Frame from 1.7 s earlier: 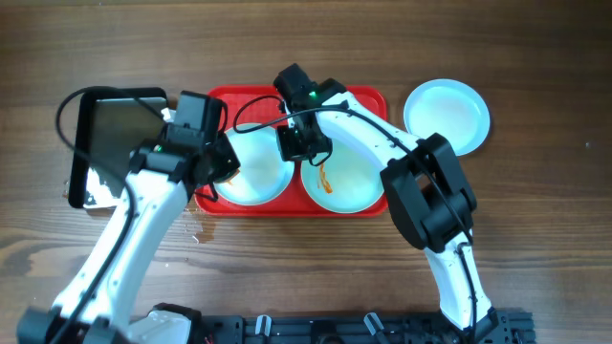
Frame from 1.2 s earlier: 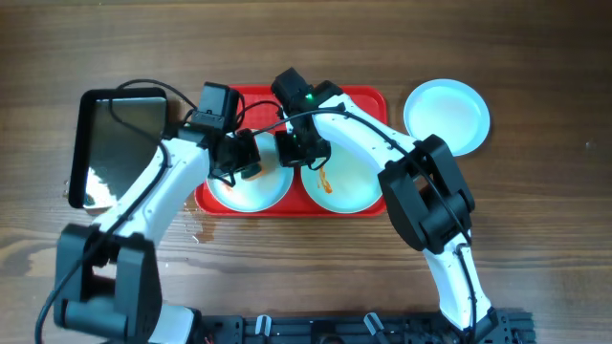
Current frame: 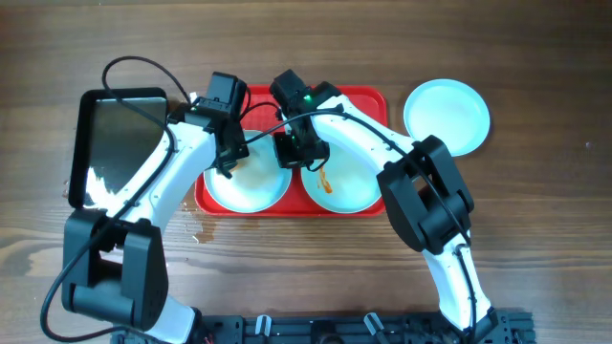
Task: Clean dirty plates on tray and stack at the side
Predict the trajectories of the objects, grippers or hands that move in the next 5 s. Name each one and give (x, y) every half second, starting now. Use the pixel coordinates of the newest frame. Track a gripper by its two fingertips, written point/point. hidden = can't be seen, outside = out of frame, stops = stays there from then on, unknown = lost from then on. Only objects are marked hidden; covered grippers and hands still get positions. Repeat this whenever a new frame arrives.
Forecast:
light blue plate: (248, 171) (247, 171) (247, 171) (257, 157) (310, 81) (327, 62) (353, 87) (436, 95) (448, 113) stops
green and orange sponge: (230, 159) (226, 159) (221, 159) (221, 158) (218, 174) (222, 173) (223, 172) (227, 169) stops
robot's left gripper: (222, 154)/(222, 154) (248, 173)/(248, 173) (191, 179)/(191, 179) (211, 149)/(211, 149) (212, 166)/(212, 166) (217, 165)/(218, 165) (218, 165)/(218, 165) (223, 161)/(223, 161) stops
robot's right gripper: (288, 166)/(289, 166) (289, 165)/(289, 165) (287, 167)/(287, 167) (301, 143)/(301, 143) (358, 74)/(359, 74) (353, 51)/(354, 51) (368, 71)/(368, 71) (502, 103)/(502, 104) (455, 110)/(475, 119) (366, 146)/(390, 143) (371, 159)/(392, 156)

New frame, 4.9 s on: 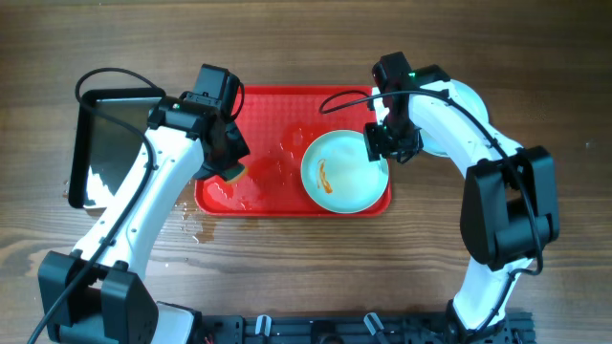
light blue plate: (344, 171) (339, 171) (334, 171) (323, 171) (302, 171) (281, 171) (272, 171) stops
green and orange sponge: (229, 168) (229, 168) (229, 168) (238, 169) (259, 171) (280, 173) (277, 177) (257, 181) (244, 173) (259, 162) (261, 165)
robot's left gripper: (226, 160)/(226, 160) (226, 161)/(226, 161) (226, 161)/(226, 161) (232, 156)/(232, 156) (257, 158)/(257, 158) (287, 167)/(287, 167) (276, 174)/(276, 174) (261, 177)/(261, 177) (223, 171)/(223, 171) (260, 151)/(260, 151) (271, 160)/(271, 160)
robot's right gripper: (371, 159)/(392, 156) (372, 165)/(386, 164) (363, 163)/(375, 162) (358, 170)/(359, 170) (324, 164)/(324, 165) (314, 171)/(314, 171) stops

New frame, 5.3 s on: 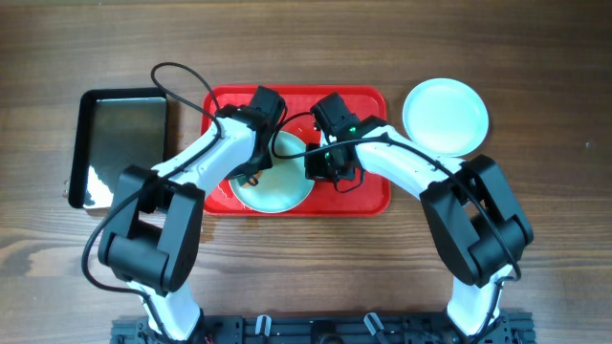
light blue plate: (272, 171) (285, 158) (319, 128) (354, 98) (355, 87) (365, 94) (382, 103) (450, 107) (447, 117) stops
green and orange sponge: (251, 172) (239, 174) (233, 172) (228, 169) (228, 169) (228, 169) (228, 169) (228, 169) (220, 160) (178, 146) (140, 145)
robot's left gripper: (240, 168)/(240, 168) (202, 169)/(202, 169) (230, 161)/(231, 160) (221, 161)/(221, 161) (221, 162)/(221, 162) (222, 162)/(222, 162) (222, 161)/(222, 161) (222, 161)/(222, 161) (230, 154)/(230, 154) (156, 139)/(156, 139) (117, 148)/(130, 135)
robot's right gripper: (313, 175)/(313, 175) (314, 175)/(314, 175) (358, 118)/(358, 118) (398, 93)/(399, 93) (383, 84)/(384, 84) (364, 105)/(364, 105) (442, 104)/(442, 104) (492, 125)/(493, 125) (414, 113)/(449, 132) (318, 159)/(355, 161) (285, 188)/(325, 181)

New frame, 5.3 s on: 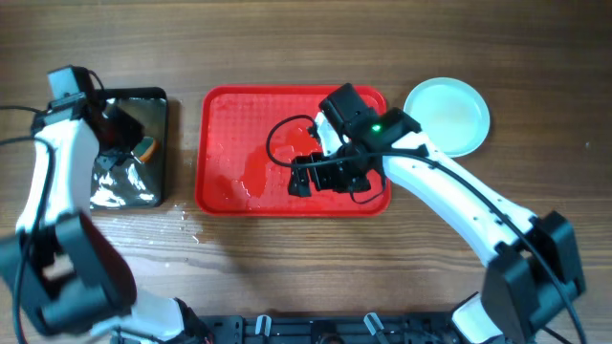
robot's left gripper: (131, 148)/(140, 137) (132, 151)/(158, 111) (132, 151)/(159, 111) (132, 151)/(159, 111) (132, 151)/(159, 111) (132, 151)/(159, 111) (132, 151)/(159, 111) (132, 151)/(159, 111) (132, 151)/(159, 111) (130, 159)/(162, 120) (174, 173)/(217, 168)
robot's right gripper: (291, 191)/(332, 187) (330, 243)/(382, 230) (342, 239)/(398, 233) (366, 177)/(413, 168) (402, 184)/(433, 172) (412, 185)/(451, 174) (432, 177)/(484, 172) (438, 176)/(491, 172) stops

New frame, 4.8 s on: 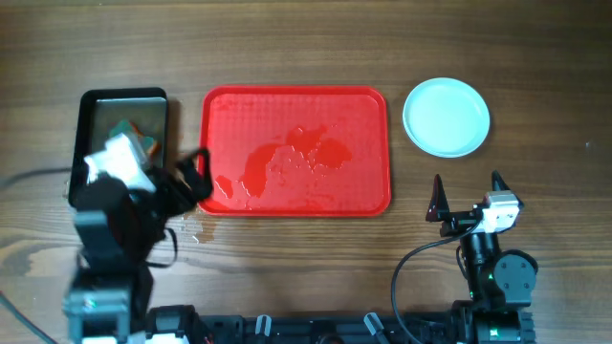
robot's left gripper: (161, 165)/(204, 148) (180, 176)/(222, 181) (174, 183)/(216, 182) (164, 180)/(214, 183) (160, 180)/(212, 183) stops

